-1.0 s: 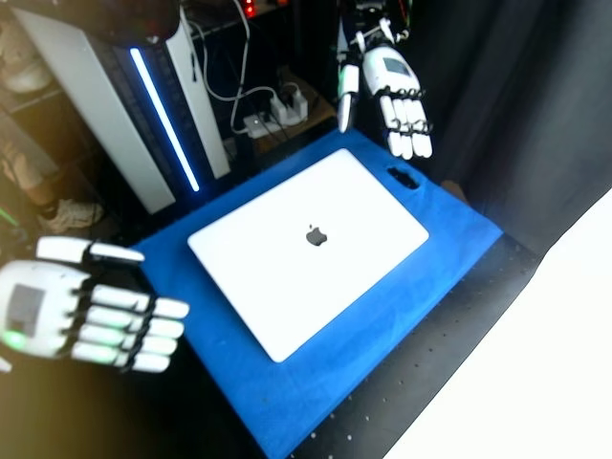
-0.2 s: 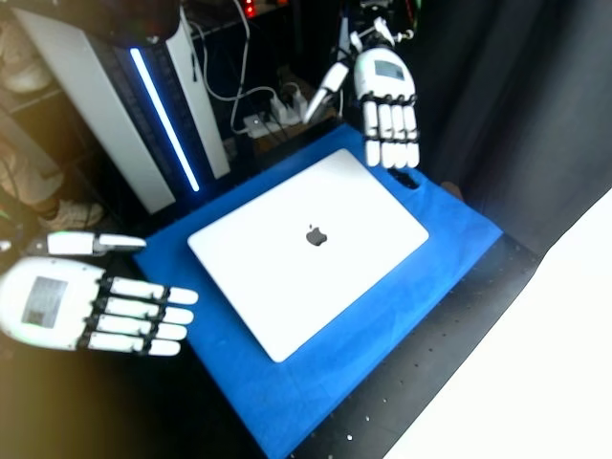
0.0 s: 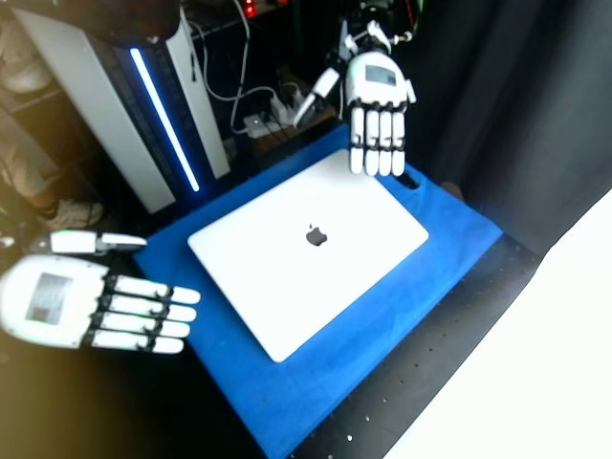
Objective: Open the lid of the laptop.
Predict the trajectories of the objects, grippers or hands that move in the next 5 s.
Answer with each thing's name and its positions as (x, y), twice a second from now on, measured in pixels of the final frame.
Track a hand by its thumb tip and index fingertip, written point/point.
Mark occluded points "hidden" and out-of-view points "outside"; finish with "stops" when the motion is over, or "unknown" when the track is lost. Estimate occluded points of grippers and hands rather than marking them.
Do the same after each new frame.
silver laptop: (309, 248) (309, 248) (311, 247) (315, 245) (318, 244) (319, 242) (324, 240) (326, 239) stops
left robot hand: (145, 242)/(200, 297) (158, 228)/(207, 259) (158, 231)/(208, 259) (164, 230)/(214, 259) (168, 231)/(218, 257) (174, 230)/(226, 253) (186, 226)/(238, 246) (190, 224)/(243, 244) stops
right robot hand: (295, 125)/(357, 172) (298, 137)/(354, 182) (295, 142)/(349, 189) (291, 150)/(341, 198) (287, 162)/(333, 210) (291, 162)/(339, 210) (291, 163)/(340, 210) (294, 168)/(341, 211) (290, 171)/(316, 209) (286, 176)/(314, 228) (298, 176)/(328, 233)

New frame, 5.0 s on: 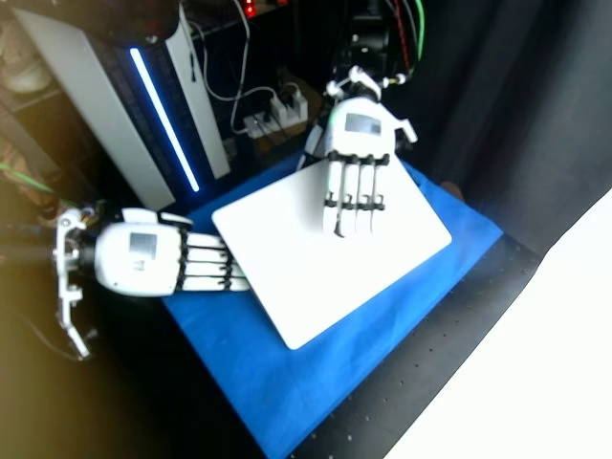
silver laptop: (330, 238) (339, 236) (349, 239) (357, 252) (360, 254) (361, 262) (362, 264) (365, 251) stops
left robot hand: (192, 223)/(246, 244) (195, 221)/(251, 242) (196, 221)/(252, 242) (195, 222)/(253, 242) (195, 225)/(252, 244) (194, 227)/(252, 244) (194, 227)/(253, 244) (198, 224)/(257, 241) (200, 217)/(260, 239) (186, 199)/(246, 233) (140, 171)/(185, 220)
right robot hand: (298, 176)/(328, 233) (317, 164)/(364, 216) (342, 169)/(413, 236) (372, 219)/(513, 315) (388, 284)/(558, 392) (393, 296)/(557, 411) (395, 297)/(569, 421) (392, 271)/(531, 362) (362, 205)/(476, 222) (343, 169)/(426, 141) (328, 130)/(412, 99)

